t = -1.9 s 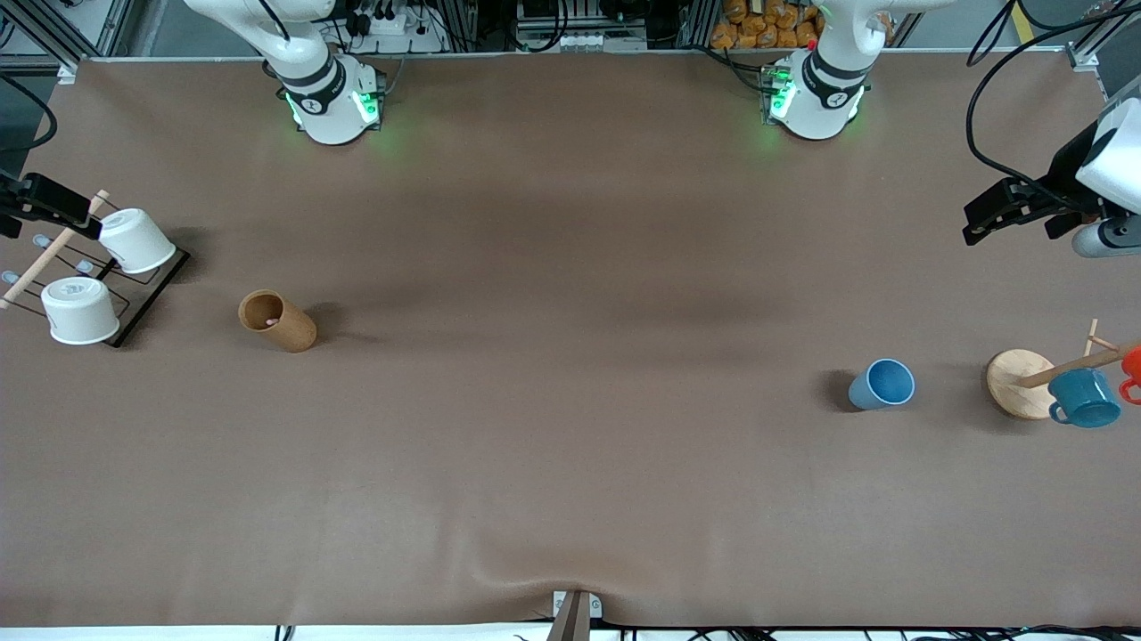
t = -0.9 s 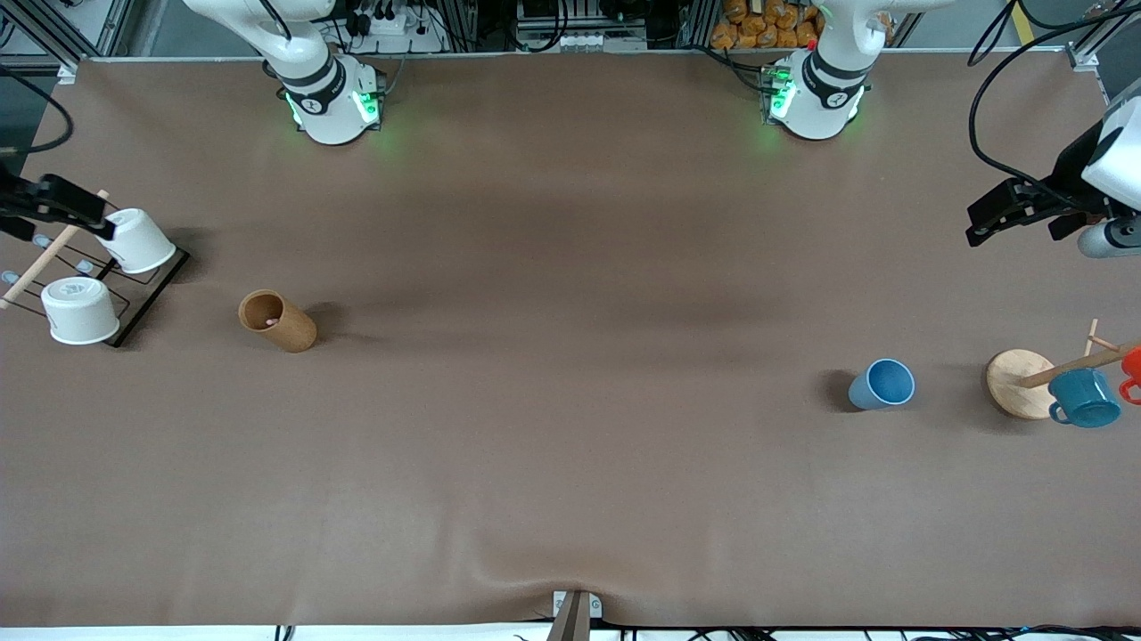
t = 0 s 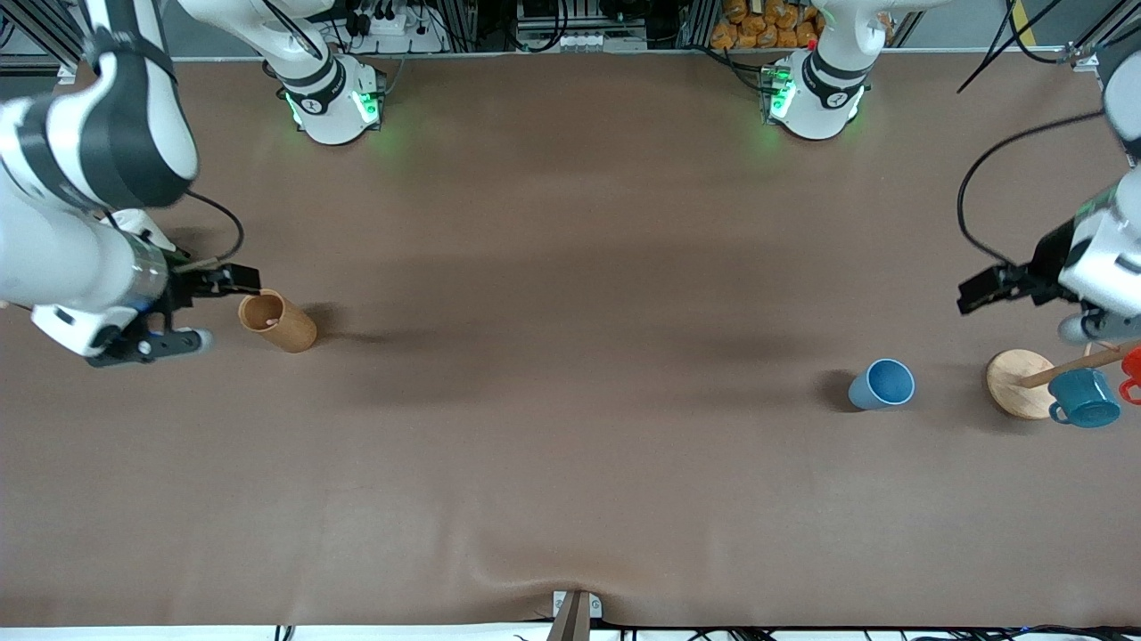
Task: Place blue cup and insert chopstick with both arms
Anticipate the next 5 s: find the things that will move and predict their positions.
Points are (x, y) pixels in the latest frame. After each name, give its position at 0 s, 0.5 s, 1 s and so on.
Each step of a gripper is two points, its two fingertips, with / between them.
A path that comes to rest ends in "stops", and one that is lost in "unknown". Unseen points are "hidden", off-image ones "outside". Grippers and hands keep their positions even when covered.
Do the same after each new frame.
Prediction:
blue cup: (882, 385) (882, 385) (882, 385) (882, 385) (879, 386) (874, 388) (851, 395) (790, 389) (726, 371) (662, 353) (608, 326)
robot's left gripper: (964, 310)/(1031, 301) (906, 351)/(960, 343) (885, 376)/(936, 368) (887, 383)/(935, 374) (900, 381)/(916, 378) (899, 385)/(901, 385) (875, 394)/(878, 394) (810, 389)/(812, 389) (756, 378)/(759, 378) (685, 352)/(688, 352) (624, 321)/(626, 321)
robot's right gripper: (193, 299)/(255, 289) (226, 313)/(283, 302) (244, 329)/(297, 307) (248, 340)/(297, 313) (249, 338)/(297, 311) (257, 333)/(287, 315) (257, 331)/(278, 317) (266, 325)/(271, 322) (266, 322)/(271, 318) (255, 320)/(260, 317) (247, 323)/(252, 319)

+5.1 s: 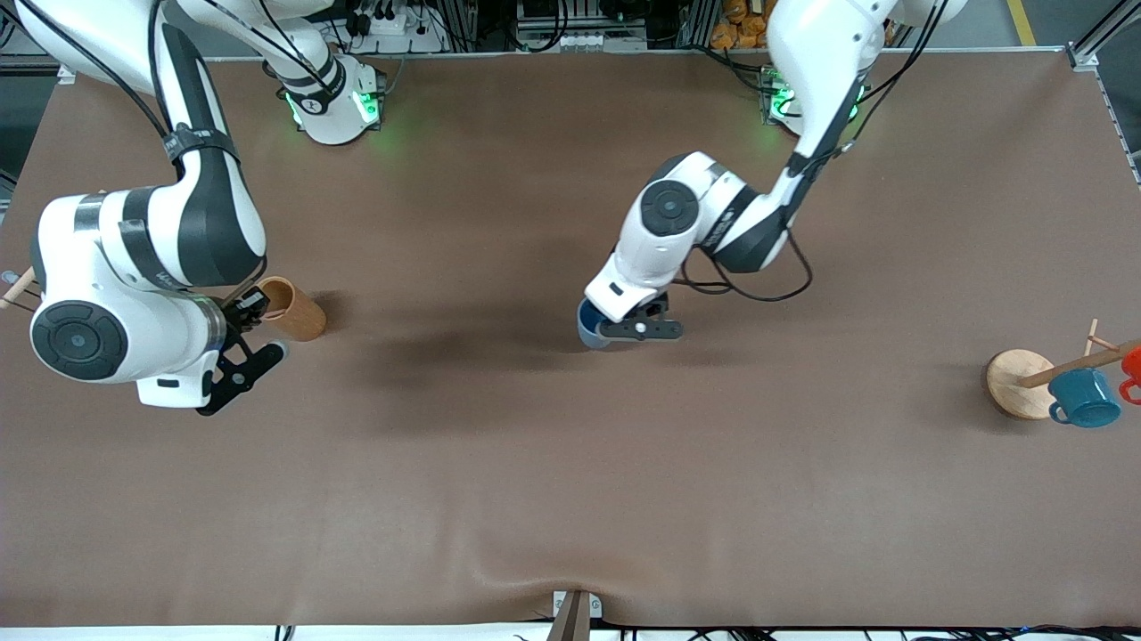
pink chopstick: (269, 315) (255, 317) hidden hidden (398, 322) (454, 315) (521, 296) (575, 280) (595, 271) (611, 271) (608, 276)
robot's left gripper: (618, 319)/(621, 319) (621, 305)/(627, 305) (603, 304)/(644, 304) (676, 318)/(733, 309) (845, 344)/(904, 322) (956, 313)/(1017, 287) (1008, 253)/(1081, 238) (1049, 213)/(1129, 209) (1027, 214)/(1106, 212) (994, 228)/(1068, 224) (996, 228)/(1072, 225)
robot's right gripper: (247, 322)/(253, 318) (243, 320)/(248, 316) (255, 317)/(260, 312) (275, 318)/(281, 313) (378, 322)/(383, 317) (461, 309)/(467, 305) (512, 290)/(518, 287) (567, 271)/(573, 268) (587, 258)/(593, 256) (604, 259)/(610, 256) (605, 264)/(610, 261)

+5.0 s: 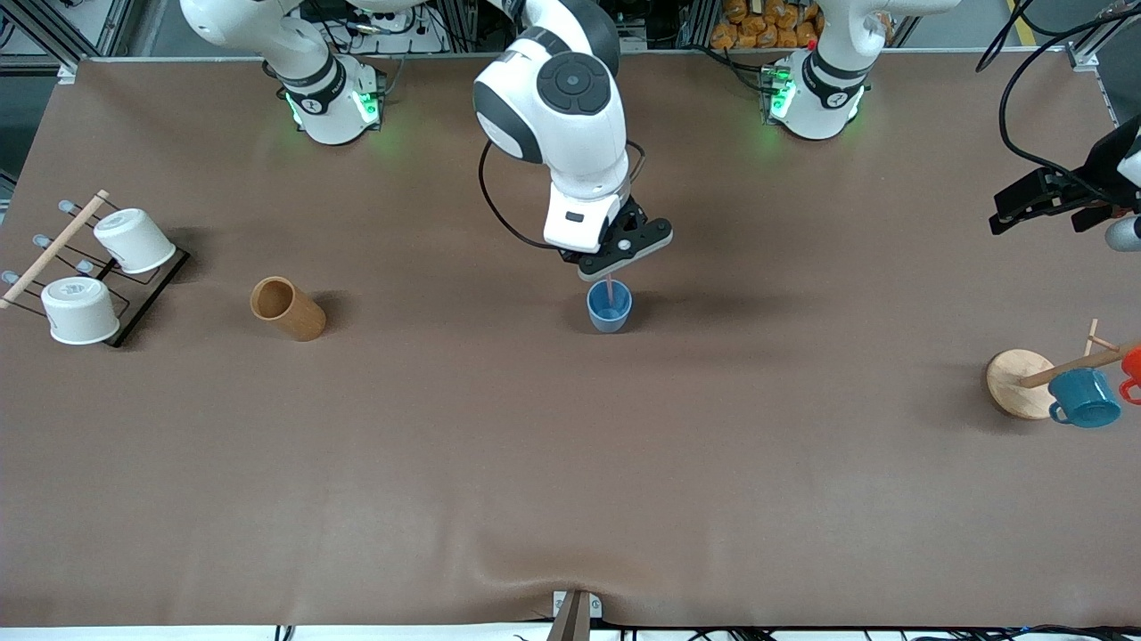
robot's left gripper: (996, 228)/(1072, 224) (1002, 233)/(1078, 229) (1000, 233)/(1076, 229) (999, 233)/(1075, 230) (1000, 233)/(1077, 229) (1000, 233)/(1077, 229) (1003, 234)/(1079, 229) (1014, 233)/(1092, 228) (1031, 233)/(1108, 226) stops
robot's right gripper: (605, 264)/(610, 261) (602, 274)/(607, 271) (605, 278)/(610, 274) (605, 283)/(616, 275) (589, 292)/(629, 262) (562, 298)/(608, 267) (435, 305)/(493, 277) (253, 335)/(320, 311) (107, 268)/(181, 257) (25, 215)/(100, 214) (42, 206)/(118, 203)

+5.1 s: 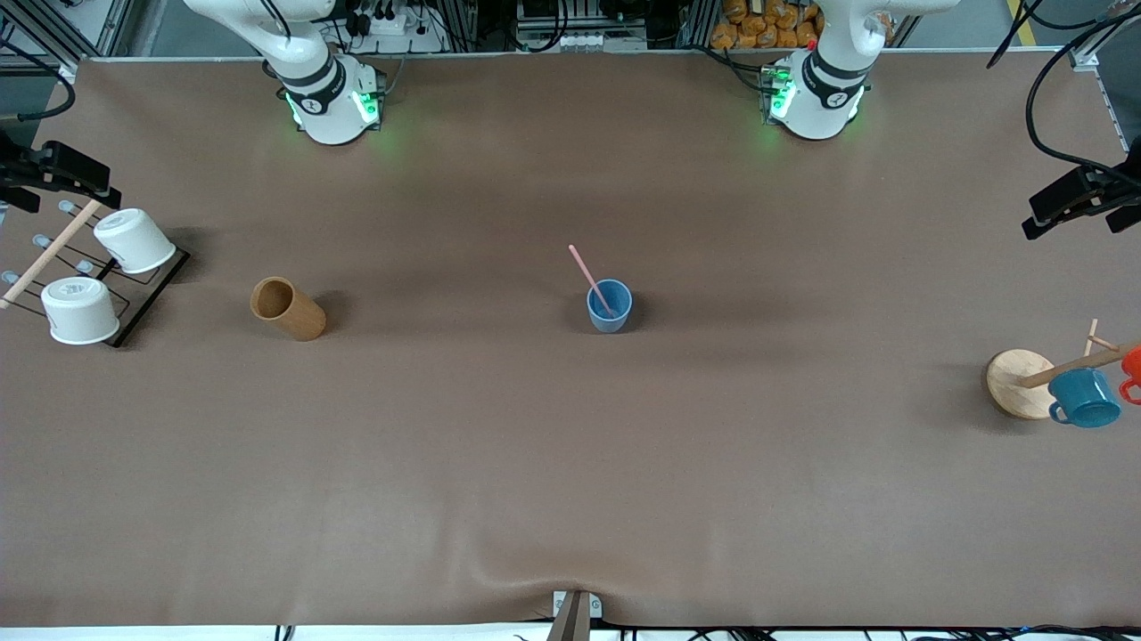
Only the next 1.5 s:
robot's left gripper: (1030, 233)/(1108, 226) (1030, 233)/(1108, 226) (1030, 233)/(1107, 225) (998, 225)/(1075, 221)

